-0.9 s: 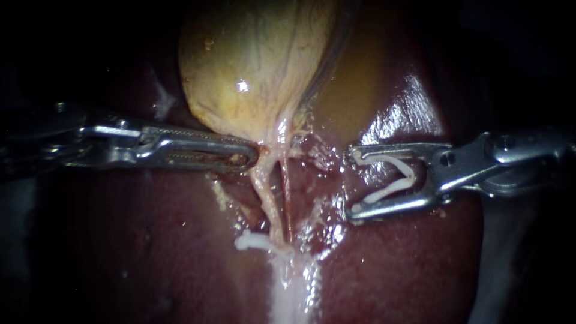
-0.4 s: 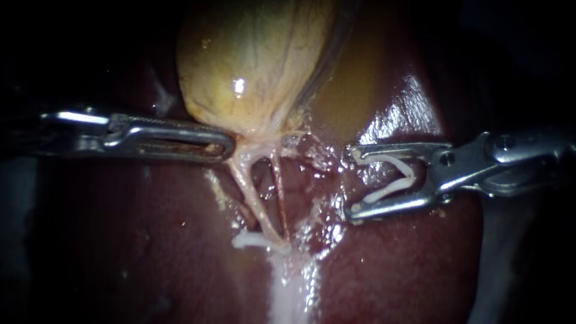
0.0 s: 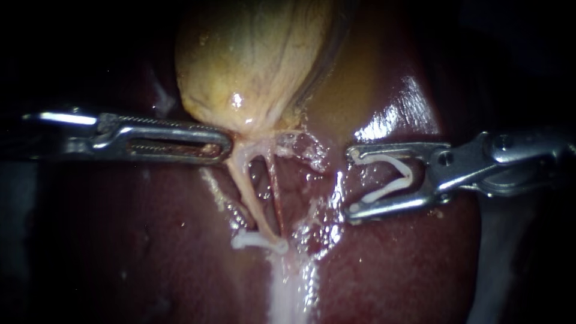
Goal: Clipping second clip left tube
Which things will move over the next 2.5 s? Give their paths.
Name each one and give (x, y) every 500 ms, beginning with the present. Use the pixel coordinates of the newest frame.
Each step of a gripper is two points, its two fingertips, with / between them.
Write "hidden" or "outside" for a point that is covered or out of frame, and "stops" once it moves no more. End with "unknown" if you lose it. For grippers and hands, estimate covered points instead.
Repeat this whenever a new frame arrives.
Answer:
white surgical clip: (385, 178) (348, 189) (309, 204) (269, 223) (258, 229) (256, 232)
right gripper: (348, 151)/(345, 217) (314, 165)/(305, 226) (279, 179)/(269, 238) (243, 200)/(234, 257) (228, 212)/(222, 262) (226, 230)/(224, 243)

